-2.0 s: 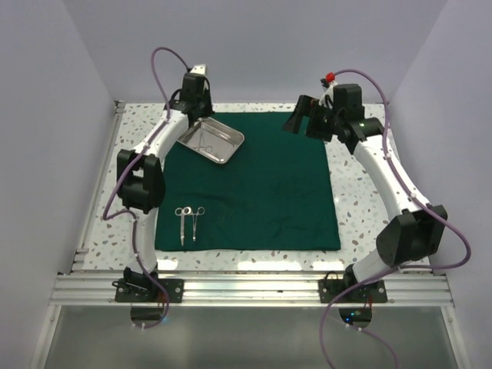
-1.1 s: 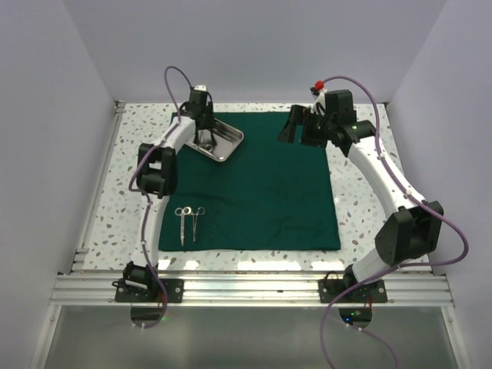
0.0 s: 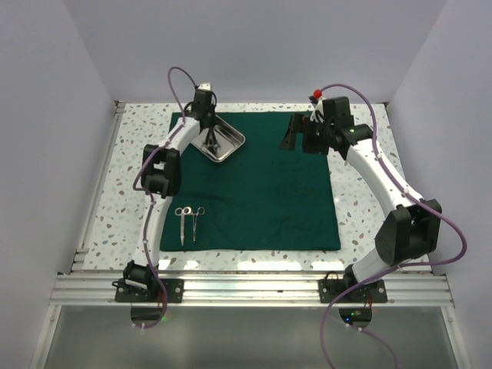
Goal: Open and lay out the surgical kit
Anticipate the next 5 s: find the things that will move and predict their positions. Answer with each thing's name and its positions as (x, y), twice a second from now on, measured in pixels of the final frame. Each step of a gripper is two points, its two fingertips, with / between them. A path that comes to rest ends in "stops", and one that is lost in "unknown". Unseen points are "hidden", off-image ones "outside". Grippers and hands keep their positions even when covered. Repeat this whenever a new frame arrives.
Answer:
long ring-handled forceps: (211, 140) (212, 137) (211, 128) (214, 118) (215, 102) (224, 109) (227, 111) (226, 116) (213, 108) (206, 105) (210, 113)
robot's left gripper: (212, 123)/(212, 123) (210, 109)/(210, 109) (213, 102)/(213, 102) (212, 95)/(212, 95) (209, 71)/(209, 71) (218, 79)/(218, 79) (218, 84)/(218, 84) (186, 104)/(197, 106) (177, 113)/(192, 119) (186, 95)/(214, 122) (196, 111)/(209, 137)
robot's right gripper: (281, 147)/(303, 150) (282, 145)/(304, 148) (280, 140)/(302, 144) (277, 134)/(299, 138) (242, 112)/(260, 113) (222, 99)/(239, 98) (211, 111)/(211, 111) (240, 113)/(240, 113) (229, 127)/(229, 127) (201, 87)/(201, 87) (205, 109)/(205, 109)

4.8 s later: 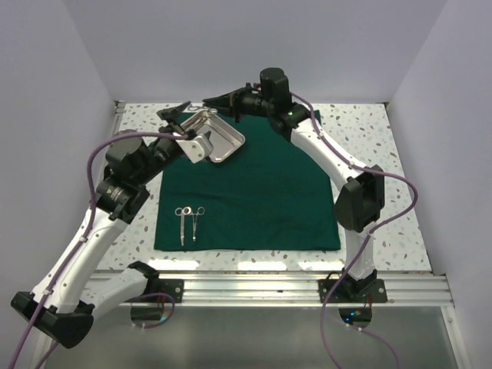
long ring-handled forceps: (206, 107) (214, 120) (216, 125) (219, 122) (223, 132) (229, 155) (222, 198) (212, 215) (199, 224) stops
robot's left gripper: (191, 103)/(210, 131) (201, 113)/(207, 127) (206, 109)/(214, 127) (217, 124)/(217, 124) (219, 120)/(219, 120) (235, 156)/(235, 157) (222, 199)/(222, 199) (203, 217)/(203, 217) (184, 212)/(206, 211) (179, 139)/(204, 138) (187, 126)/(211, 124)
robot's right gripper: (204, 103)/(204, 104) (207, 115)/(207, 115) (212, 120)/(212, 120) (213, 121)/(213, 121) (225, 110)/(233, 139) (287, 131)/(294, 158) (281, 160)/(291, 185) (274, 185)/(287, 208) (274, 186)/(287, 208) (280, 174)/(297, 192) (303, 190)/(325, 203)

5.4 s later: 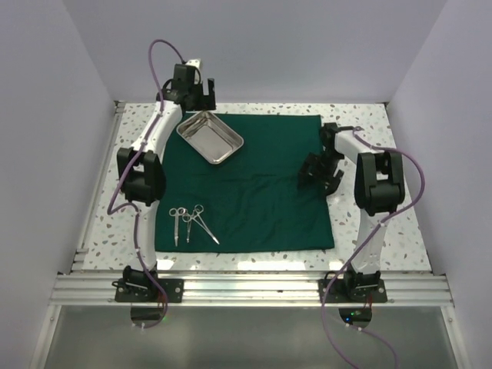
long steel tweezers: (194, 127) (194, 127) (194, 127) (194, 127) hidden hidden hidden (204, 128) (205, 123) (212, 116) (237, 170)
robot's left gripper: (190, 107)/(213, 106) (189, 114)/(211, 113) (190, 119)/(212, 118) (193, 119)/(215, 120) (197, 127)/(219, 132) (188, 125)/(208, 129) (199, 127)/(208, 129) (205, 128)/(207, 129) (207, 122)/(209, 122) (208, 109)/(209, 108) (241, 163)/(242, 163)
robot's right gripper: (300, 186)/(321, 198) (303, 175)/(315, 182) (310, 197)/(333, 208) (312, 167)/(335, 179) (314, 171)/(338, 183) (314, 174)/(338, 187) (313, 174)/(336, 186) stops

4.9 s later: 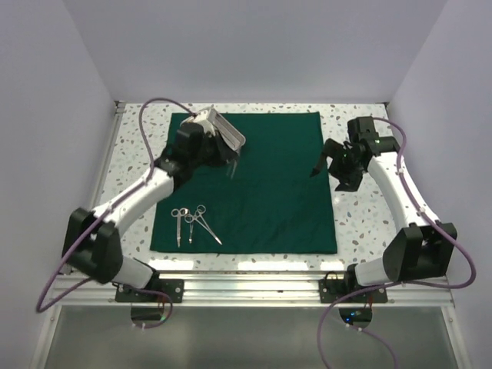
long steel tweezers: (234, 162) (253, 205) (260, 216) (259, 223) stops
short steel tweezers: hidden (198, 125) (198, 125) (198, 125) (198, 125) (198, 125) hidden hidden hidden hidden (216, 137)
robot's left gripper: (234, 154)/(235, 153) (247, 211)/(248, 210) (256, 212)/(258, 212) (241, 209)/(266, 201) (191, 97)/(217, 96) (183, 111)/(205, 113) (190, 126)/(206, 128) (193, 129)/(204, 131) (201, 130)/(201, 130) (215, 123)/(228, 118) (207, 130)/(221, 123)
robot's right gripper: (312, 175)/(335, 188) (311, 192)/(335, 204) (311, 194)/(335, 205) (313, 195)/(338, 206) (315, 191)/(341, 202) (317, 184)/(342, 196) stops

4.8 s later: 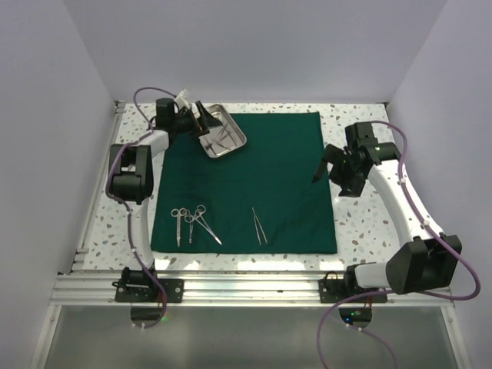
short steel tweezers: (217, 137) (214, 138) (212, 138) (211, 138) (208, 124) (214, 126) (236, 175) (256, 220) (255, 224) (254, 228) (254, 228)
robot's left gripper: (210, 131)/(222, 124) (205, 114)/(224, 113) (205, 133)/(225, 138) (214, 135)/(214, 135) (212, 119)/(212, 119) (215, 120)/(215, 120) (255, 218)/(255, 218) (256, 220)/(256, 220) (244, 227)/(258, 223) (226, 146)/(249, 146) (197, 126)/(213, 127)
robot's right gripper: (314, 181)/(339, 193) (314, 181)/(339, 194) (313, 182)/(338, 194) (314, 181)/(339, 193) (313, 180)/(338, 193) (311, 178)/(335, 190) (307, 187)/(330, 200) (305, 192)/(328, 204) (306, 193)/(330, 204) (309, 191)/(333, 202) (309, 180)/(334, 192)

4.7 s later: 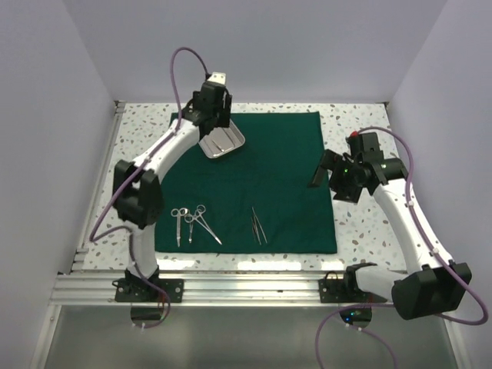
robot's left gripper: (204, 117)/(223, 119) (198, 131)/(212, 132) (210, 144)/(224, 144) (219, 143)/(219, 143) (205, 137)/(226, 141) (208, 131)/(223, 138) (206, 127)/(216, 134) (214, 143)/(223, 151) (216, 145)/(223, 153) (221, 149)/(221, 149) (204, 128)/(204, 128)

